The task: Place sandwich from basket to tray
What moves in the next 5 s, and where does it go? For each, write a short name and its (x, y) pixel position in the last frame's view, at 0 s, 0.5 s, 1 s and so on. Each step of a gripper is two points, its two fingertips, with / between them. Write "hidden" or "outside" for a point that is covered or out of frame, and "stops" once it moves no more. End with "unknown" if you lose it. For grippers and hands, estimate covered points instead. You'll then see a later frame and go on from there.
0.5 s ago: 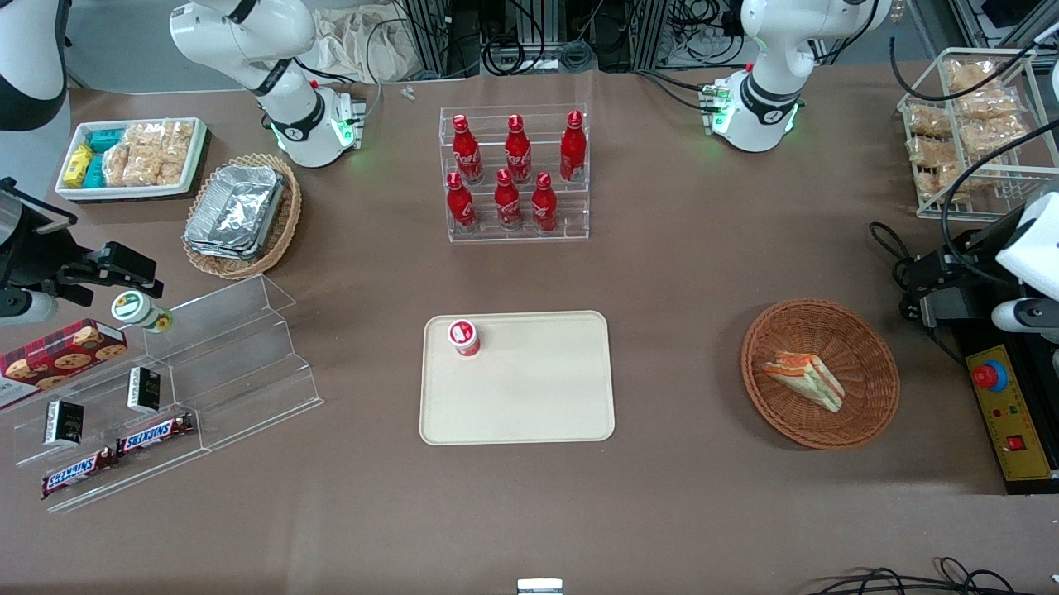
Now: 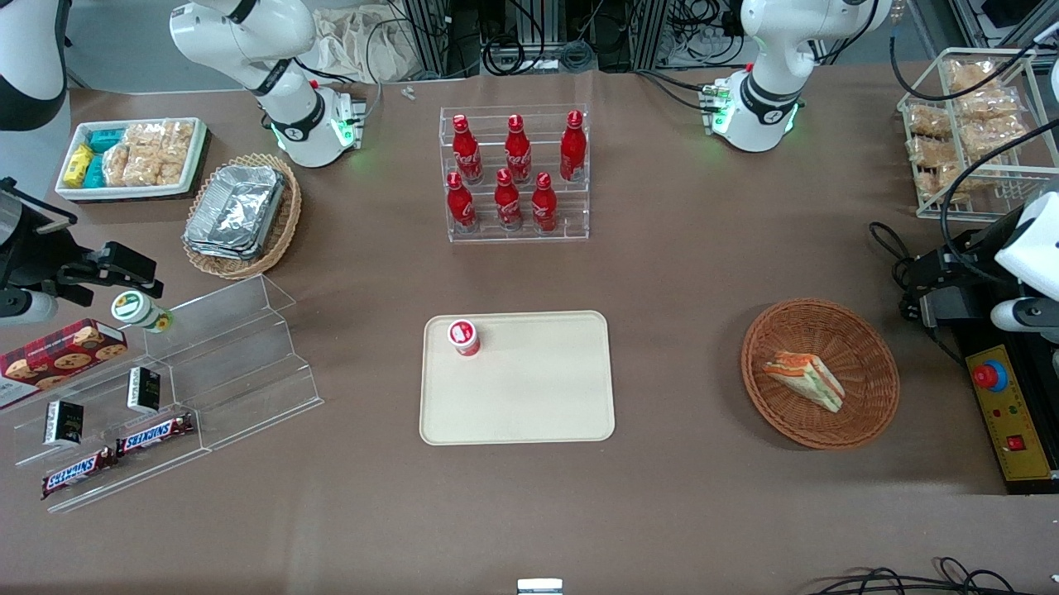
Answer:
wrapped triangular sandwich: (806, 378) (806, 378) (806, 378) (806, 378) (806, 378) (818, 363) (832, 344) (846, 323) (814, 284) (714, 280) (645, 288)
gripper: (914, 292)/(989, 292) (885, 306)/(953, 306) (843, 339)/(897, 330) (829, 376)/(864, 345) (819, 392)/(840, 354) (808, 393)/(827, 359) (817, 378)/(825, 364) (865, 334)/(870, 324) (835, 292)/(842, 285) (713, 268)/(722, 266) (613, 306)/(622, 305)

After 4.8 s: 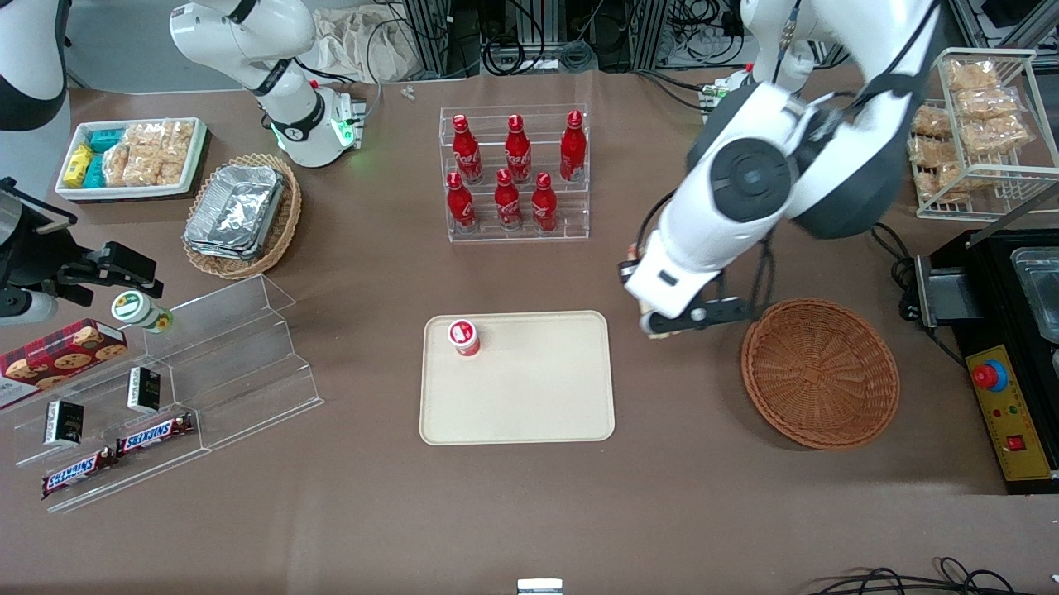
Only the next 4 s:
wrapped triangular sandwich: (645, 288) hidden hidden hidden hidden hidden (589, 372) stops
gripper: (646, 286)/(655, 285) (574, 338)/(582, 337) (574, 357)/(581, 357) (583, 365)/(598, 365) (609, 340)/(657, 339) (719, 290)/(778, 295) (838, 263)/(906, 264) (890, 246)/(963, 241) (904, 245)/(977, 239)

